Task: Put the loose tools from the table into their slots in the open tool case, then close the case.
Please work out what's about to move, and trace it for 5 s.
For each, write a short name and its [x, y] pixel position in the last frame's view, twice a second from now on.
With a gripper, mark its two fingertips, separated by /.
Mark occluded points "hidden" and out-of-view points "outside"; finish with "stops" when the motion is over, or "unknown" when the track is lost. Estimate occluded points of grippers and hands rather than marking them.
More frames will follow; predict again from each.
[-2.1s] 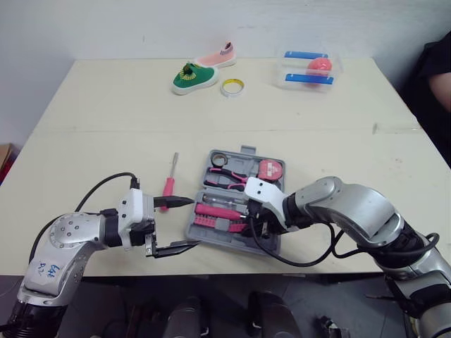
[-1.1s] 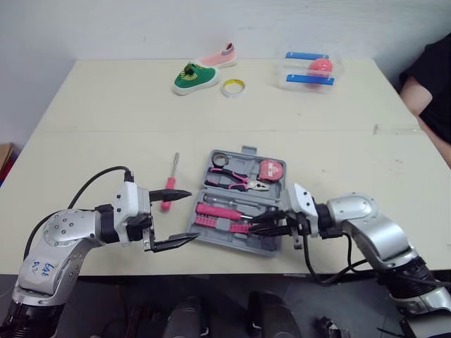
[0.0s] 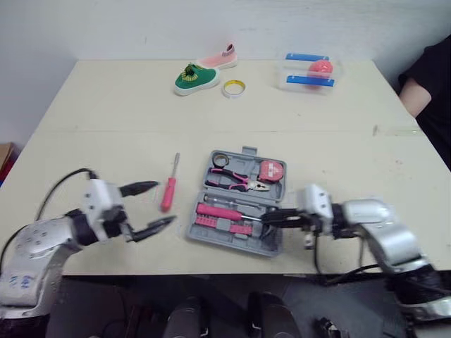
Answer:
pink-handled screwdriver: [171, 184] [173, 183] [167, 185] [171, 185] [175, 184] [174, 182] [193, 182] [231, 205] [235, 234] stops
left gripper: [160, 183]/[177, 217] [21, 200]/[60, 209] [29, 189]/[68, 196] [86, 190]/[120, 194] [143, 191]/[172, 191] [167, 189]/[184, 189] [187, 185]/[192, 191] [218, 201]/[218, 211] [222, 227]/[220, 236] [225, 221]/[221, 237] [234, 219]/[228, 235]
right gripper: [260, 217]/[261, 220] [409, 171]/[383, 196] [406, 174]/[378, 196] [371, 164]/[348, 191] [335, 154]/[317, 186] [321, 150]/[304, 184] [325, 164]/[311, 201] [331, 191]/[323, 231] [335, 201]/[327, 241] [337, 202]/[328, 241] [339, 204]/[329, 241]

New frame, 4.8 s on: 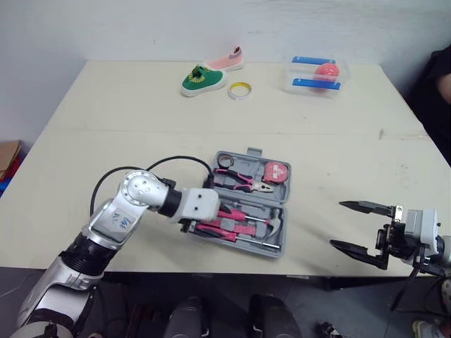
left gripper: [232, 213]/[224, 237] [236, 228]/[235, 232] [239, 230]/[237, 233] [231, 220]/[230, 223] [197, 178]/[197, 180] [206, 188]/[206, 190] [207, 190]/[206, 193] [185, 192]/[185, 195] [98, 187]/[123, 198] [119, 163]/[147, 179] [169, 157]/[193, 170]
right gripper: [338, 203]/[329, 241] [340, 205]/[330, 242] [337, 205]/[327, 241] [332, 203]/[322, 235] [315, 198]/[308, 213] [293, 213]/[293, 216] [280, 202]/[280, 206] [288, 194]/[289, 197] [363, 189]/[345, 207] [361, 174]/[338, 191] [295, 176]/[289, 182]

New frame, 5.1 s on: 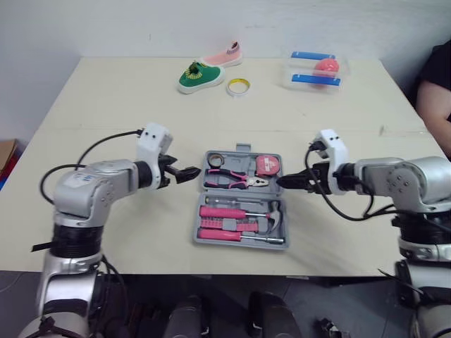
pink-handled screwdriver: [237, 237] [237, 236] [236, 235] [236, 234] [232, 221] [231, 223] hidden hidden hidden hidden hidden
grey plastic tool case: [242, 201] [242, 201] [241, 200] [240, 197] [240, 179] [239, 187] [230, 207] [229, 212] [234, 212] [235, 210] [230, 201]
left gripper: [178, 159]/[202, 170] [206, 173]/[211, 170] [208, 177]/[213, 173] [207, 177]/[211, 173] [201, 154]/[206, 154] [194, 160]/[200, 164] [159, 180]/[171, 194] [146, 176]/[155, 187] [183, 170]/[184, 173] [203, 180]/[204, 183] [199, 192]/[200, 195]
right gripper: [278, 180]/[276, 182] [275, 180]/[272, 176] [273, 181]/[270, 176] [272, 178]/[270, 173] [275, 165]/[273, 161] [283, 171]/[279, 173] [301, 188]/[293, 203] [304, 217]/[300, 227] [282, 246]/[282, 249] [265, 237]/[265, 239] [259, 209]/[259, 212]

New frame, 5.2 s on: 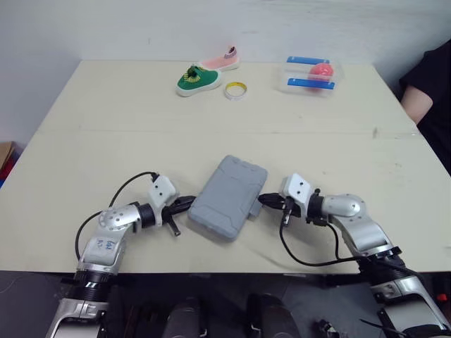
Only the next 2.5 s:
grey plastic tool case: [228, 197] [230, 198] [230, 198] [227, 198] [218, 200] [217, 199]
left gripper: [196, 197]/[197, 200] [231, 176]/[231, 179] [250, 191]/[251, 194] [247, 193]/[248, 196] [239, 193]/[240, 195] [217, 183]/[217, 186]
right gripper: [258, 197]/[258, 200] [279, 202]/[279, 205] [256, 215]/[256, 218] [249, 212]/[249, 215] [247, 209]/[247, 212] [269, 204]/[269, 207]

